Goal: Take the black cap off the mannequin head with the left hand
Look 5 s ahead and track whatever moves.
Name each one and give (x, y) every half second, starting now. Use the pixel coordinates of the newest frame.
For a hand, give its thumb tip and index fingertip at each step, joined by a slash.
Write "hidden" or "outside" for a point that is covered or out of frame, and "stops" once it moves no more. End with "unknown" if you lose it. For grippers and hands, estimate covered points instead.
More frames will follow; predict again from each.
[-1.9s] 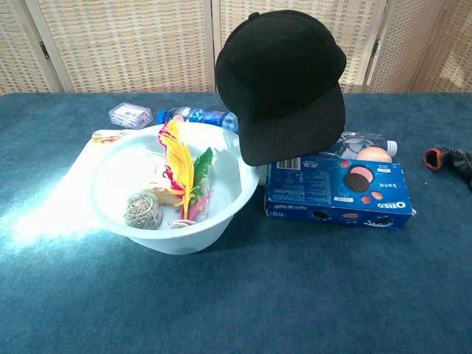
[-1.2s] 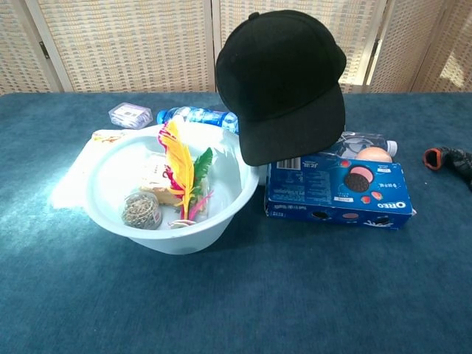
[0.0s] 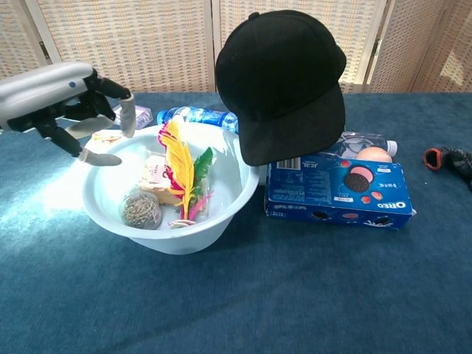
black baseball cap: (282, 85) (282, 85) (282, 85) (282, 85) (282, 85) (285, 87) (284, 86) (281, 80) (280, 76) (279, 69) (279, 61)
left robot hand: (120, 161)/(129, 135) (182, 169)/(190, 143) (210, 173)/(220, 147) (229, 178)/(239, 148) (250, 172)/(257, 139) (264, 173)/(267, 142) (268, 171)/(267, 140) (260, 161)/(259, 128) (242, 153)/(245, 115) (221, 133)/(223, 96) (195, 101)/(191, 70)

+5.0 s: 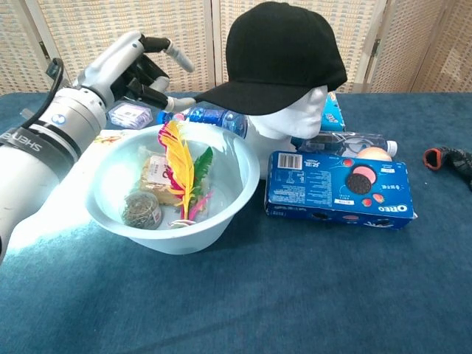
black baseball cap: (279, 61) (278, 60) (283, 62) (288, 58) (289, 46) (284, 33) (250, 27) (190, 30) (117, 45) (55, 67) (40, 101)
left robot hand: (195, 101)/(191, 70) (186, 76)/(178, 63) (200, 82)/(197, 73) (209, 73)/(204, 66) (223, 33)/(217, 25) (235, 3)/(229, 0) outside outside outside (22, 13)/(21, 4) (30, 69)/(26, 59)

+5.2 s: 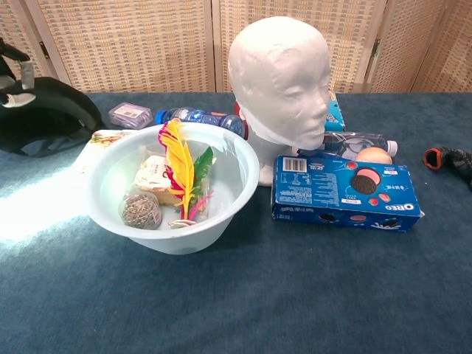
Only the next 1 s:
black baseball cap: (38, 115) (38, 125) (35, 143)
left robot hand: (34, 97)/(29, 87) (22, 141)/(17, 133) (0, 166)/(15, 129)

